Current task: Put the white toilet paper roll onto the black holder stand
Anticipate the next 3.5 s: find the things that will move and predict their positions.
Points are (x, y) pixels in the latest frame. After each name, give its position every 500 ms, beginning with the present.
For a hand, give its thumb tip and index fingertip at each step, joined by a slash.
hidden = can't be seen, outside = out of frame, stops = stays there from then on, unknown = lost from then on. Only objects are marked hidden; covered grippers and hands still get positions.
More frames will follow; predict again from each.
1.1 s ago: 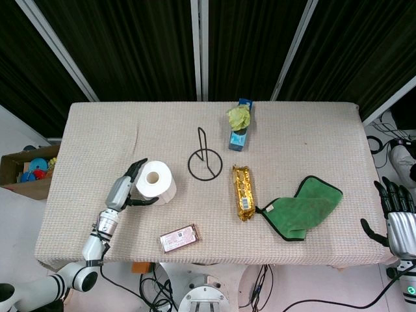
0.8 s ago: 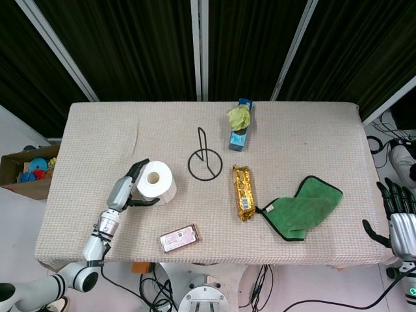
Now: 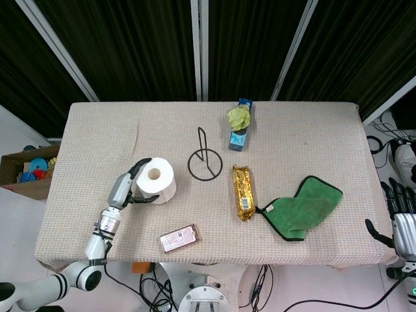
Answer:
white toilet paper roll: (156, 181) (164, 159) (183, 129) (199, 119) (202, 123) (200, 130) (201, 133) (208, 149)
left hand: (159, 196)/(151, 159) (166, 176)/(158, 134) (184, 150)/(175, 99) (203, 139)/(195, 89) (205, 141)/(198, 95) (203, 147)/(196, 102) (200, 149)/(189, 100) (181, 156)/(169, 103)

